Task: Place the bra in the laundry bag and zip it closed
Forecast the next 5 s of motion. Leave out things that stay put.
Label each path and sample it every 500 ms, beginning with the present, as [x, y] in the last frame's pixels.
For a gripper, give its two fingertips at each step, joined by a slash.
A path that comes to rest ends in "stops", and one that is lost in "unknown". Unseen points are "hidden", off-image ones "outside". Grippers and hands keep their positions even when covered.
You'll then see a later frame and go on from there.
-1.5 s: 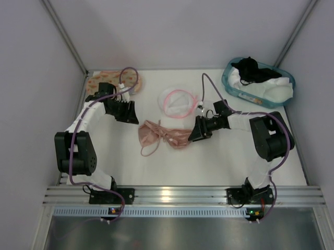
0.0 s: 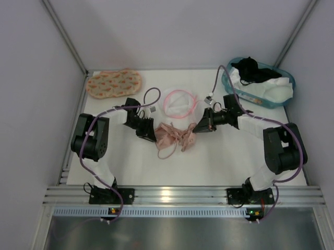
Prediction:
robot's left gripper: [154, 141]/[157, 141] [157, 140]/[159, 140] [153, 140]/[158, 140] [149, 134]/[159, 136] [158, 136]/[158, 136] [161, 139]/[161, 139] [162, 141]/[162, 141] [157, 140]/[161, 142] [156, 136]/[163, 138] [164, 138]/[166, 138] [164, 140]/[164, 140]
robot's right gripper: [193, 131]/[193, 131] [167, 124]/[167, 124] [157, 131]/[157, 131] [156, 129]/[156, 129] [162, 126]/[165, 128] [177, 113]/[183, 114] [182, 135]/[187, 135] [180, 138]/[183, 137] [180, 137]/[182, 137] [179, 137]/[182, 137] [183, 132]/[192, 130]

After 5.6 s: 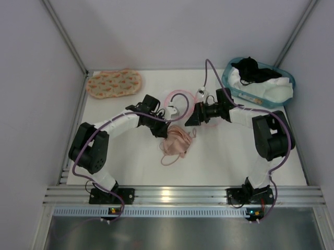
pink satin bra: [177, 141] [178, 145] [172, 148] [172, 148] [176, 138] [183, 123] [196, 97] [197, 86] [198, 94] [197, 112] [187, 120]
white mesh laundry bag with pink trim: [187, 105] [187, 105] [187, 105] [187, 105] [187, 105] [187, 105] [187, 105] [187, 105] [189, 107] [186, 111] [185, 115]
robot's left gripper: [167, 137]/[167, 137] [169, 138]/[169, 138] [168, 137]/[168, 137] [168, 137]/[168, 137] [169, 126]/[171, 132] [152, 82]/[165, 89] [160, 84]/[166, 86] [166, 91]/[173, 94] [169, 96]/[169, 96] [168, 103]/[168, 103] [168, 111]/[168, 111]
robot's right gripper: [185, 125]/[191, 122] [176, 131]/[179, 127] [175, 143]/[176, 138] [173, 145]/[175, 142] [175, 138]/[175, 138] [182, 126]/[182, 126] [197, 96]/[197, 96] [199, 84]/[199, 84] [199, 92]/[199, 92] [198, 109]/[198, 109] [187, 120]/[187, 120]

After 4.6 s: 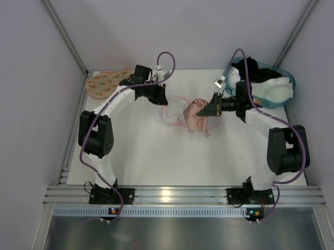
pink satin bra: [196, 116] [184, 121] [179, 114] [173, 107] [170, 110] [166, 115] [163, 119] [164, 119] [164, 119] [167, 120] [171, 121]
white mesh laundry bag with pink trim: [186, 113] [184, 116] [182, 112] [180, 109] [173, 114] [166, 120] [165, 120] [166, 119] [167, 118] [174, 114] [181, 110]
robot's left gripper: [167, 104]/[167, 104] [169, 111]/[169, 111] [169, 116]/[169, 116] [172, 121]/[172, 121] [174, 122]/[174, 122] [168, 121]/[168, 121] [164, 127]/[165, 127] [163, 130]/[163, 130] [162, 128]/[163, 128] stops
robot's right gripper: [197, 114]/[197, 114] [185, 120]/[185, 120] [175, 117]/[175, 117] [173, 99]/[173, 99] [162, 104]/[162, 104] [159, 119]/[159, 119] [160, 113]/[167, 111] [189, 105]/[197, 102] [190, 106]/[197, 104] [188, 108]/[188, 108] [202, 89]/[202, 89]

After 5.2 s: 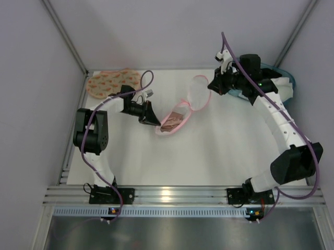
pink satin bra: [172, 122] [171, 126] [169, 129] [166, 126] [165, 126] [165, 126] [165, 126] [165, 126] [165, 126] [167, 124] hidden
white mesh laundry bag with pink trim: [184, 108] [178, 119] [172, 129] [167, 133] [166, 134] [166, 134] [166, 134] [166, 134] [166, 134] [167, 132] [169, 130]
robot's left gripper: [160, 125]/[161, 124] [161, 119]/[162, 119] [159, 122]/[159, 121] [153, 120]/[153, 120] [153, 120]/[153, 120] [153, 121]/[153, 120] [148, 123]/[150, 120] [140, 133]/[144, 133] [147, 139]/[150, 140] [152, 139]/[152, 139] [154, 131]/[154, 131]
robot's right gripper: [208, 87]/[208, 87] [190, 110]/[190, 110] [161, 130]/[161, 129] [174, 108]/[179, 101] [183, 123]/[186, 121] [170, 127]/[174, 123] [170, 124]/[170, 124] [170, 122]/[177, 116] [176, 122]/[184, 117] [178, 125]/[187, 121] [177, 122]/[183, 119]

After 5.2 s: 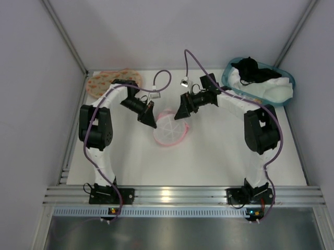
white mesh laundry bag with pink trim: [171, 128] [170, 128] [168, 129] [169, 124] [172, 118] [173, 119] stops
robot's left gripper: [157, 127]/[157, 127] [158, 122]/[158, 122] [153, 112]/[154, 115] [139, 81]/[147, 97] [174, 103]/[175, 120] [182, 133]/[179, 141] [185, 130]/[183, 137] [188, 131]/[185, 137] [189, 129]/[187, 133] [187, 125]/[185, 130] [186, 125]/[184, 130]
robot's right gripper: [175, 118]/[180, 114] [176, 121]/[178, 119] [176, 127]/[176, 127] [176, 119]/[176, 119] [182, 111]/[182, 111] [182, 115]/[182, 115] stops

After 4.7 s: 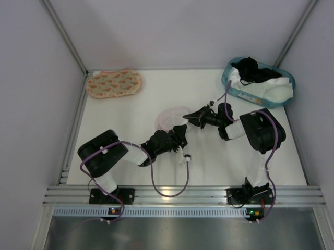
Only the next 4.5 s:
robot's left gripper: [187, 126]/[184, 130] [186, 125]/[184, 129] [185, 127]/[184, 128] [183, 129]/[182, 131] [177, 143]/[177, 143] [177, 142]/[176, 144] [184, 130]/[181, 135] [183, 127]/[181, 130] [183, 128]/[183, 128] [177, 137]/[177, 137]

